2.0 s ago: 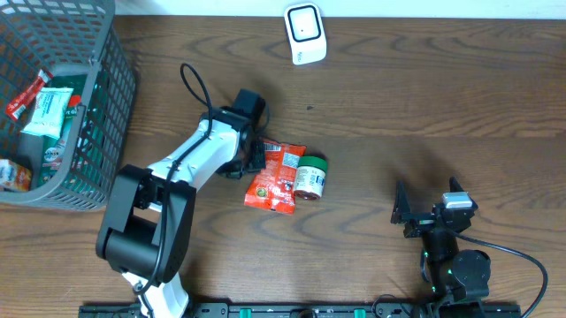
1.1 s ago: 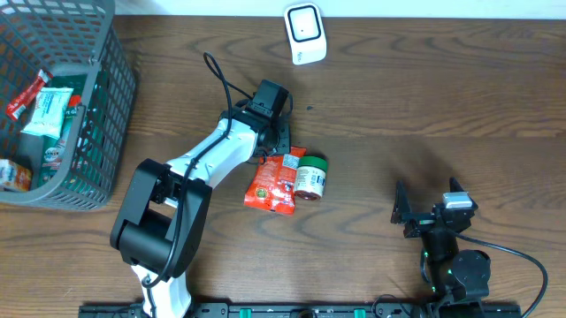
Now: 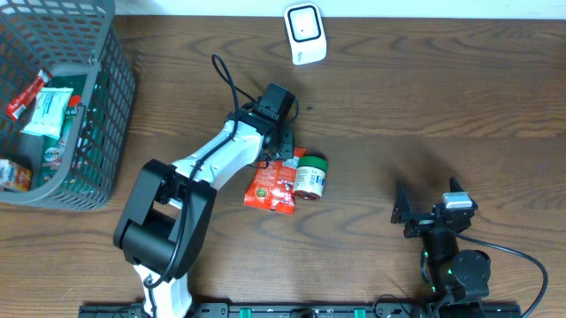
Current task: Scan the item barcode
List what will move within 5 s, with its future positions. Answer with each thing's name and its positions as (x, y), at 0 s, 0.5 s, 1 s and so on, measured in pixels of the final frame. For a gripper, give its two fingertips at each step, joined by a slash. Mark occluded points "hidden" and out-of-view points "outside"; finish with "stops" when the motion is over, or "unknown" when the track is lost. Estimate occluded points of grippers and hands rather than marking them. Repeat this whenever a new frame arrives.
light teal wipes packet: (48, 112) (48, 112) (48, 112) (48, 112) (48, 112) (48, 112) (48, 112) (48, 112) (48, 112) (49, 111) (36, 100)
robot's left gripper: (274, 150)/(281, 150) (265, 146)/(266, 146) (262, 178)/(263, 178) (190, 100)/(225, 98) (4, 67)/(58, 43) outside/(28, 73) (22, 108)/(68, 96) (31, 108)/(73, 99) (38, 111)/(72, 103) (48, 109)/(67, 105) (35, 101)/(50, 96)

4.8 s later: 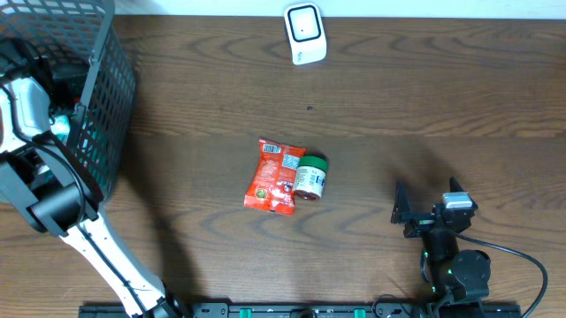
light teal wipes packet: (50, 113) (16, 79) (55, 81) (114, 107) (173, 134) (232, 160) (229, 163) stops
robot's left gripper: (47, 110)/(63, 107) outside/(11, 66) (52, 81)/(69, 71) (200, 131)/(215, 129) (219, 152)/(236, 153) (220, 143)/(228, 143) (225, 160)/(234, 160) (206, 149)/(227, 150) (213, 149)/(235, 146) (217, 157)/(234, 159) (227, 156)/(237, 157)

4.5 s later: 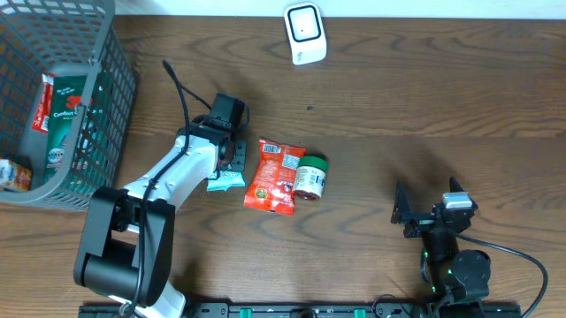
robot's left gripper: (217, 157)/(234, 159) (227, 156)/(237, 157) (246, 160)/(247, 160) (242, 170)/(244, 170) (235, 181)/(240, 180) (224, 166)/(239, 166) (217, 154)/(235, 160) (214, 158)/(232, 164) (215, 157)/(232, 163) (217, 158)/(228, 162) (223, 139)/(225, 140)

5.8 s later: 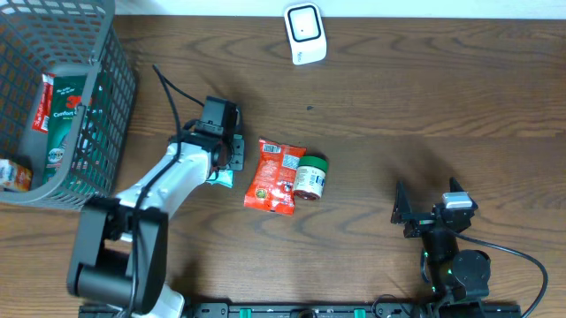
light teal wipes packet: (223, 161) (223, 161) (222, 156) (222, 157) (222, 158) (224, 154) (227, 146) (233, 142) (238, 145) (232, 144) (226, 144)
robot's left gripper: (219, 154)/(239, 156) (216, 153)/(232, 155) (224, 150)/(226, 151) (227, 145)/(228, 145) (214, 144)/(243, 146) (218, 153)/(225, 154) (230, 135)/(238, 135) (232, 142)/(237, 140) (241, 145)/(244, 143) (231, 144)/(236, 139) (218, 138)/(227, 133)

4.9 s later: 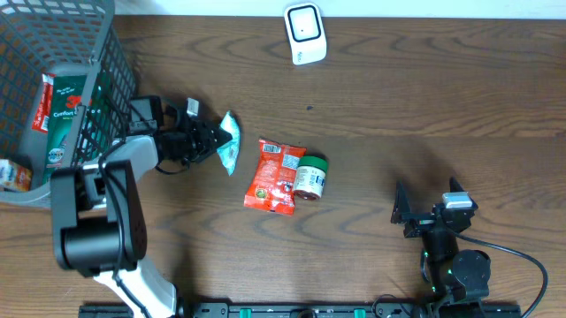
light teal wipes packet: (228, 143) (218, 148) (218, 148) (218, 148) (218, 148) (220, 148) (225, 151) (239, 154) (248, 155) stops
robot's left gripper: (222, 142)/(230, 136) (204, 137)/(215, 131) (221, 131)/(222, 131) (213, 137)/(215, 136) (210, 134)/(215, 133) (201, 130)/(207, 130) (211, 140)/(218, 139) (222, 148)/(231, 147) (213, 137)/(235, 136) (61, 49)/(106, 32) outside/(28, 80)

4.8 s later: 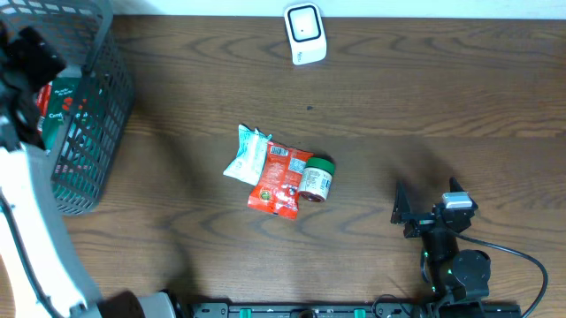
large green 3M package: (69, 137) (69, 137) (69, 136) (70, 134) (72, 131) (71, 132) (70, 131) (69, 128) (55, 112) (38, 83) (128, 88)
robot's left gripper: outside/(34, 47) (1, 139)/(45, 114) (57, 155)/(94, 136) (71, 148)/(83, 142) (52, 134)/(81, 118) (38, 122)/(77, 107) (45, 127)/(86, 117) (63, 133)/(90, 125) (72, 120)/(74, 119) outside (127, 71)/(130, 70)

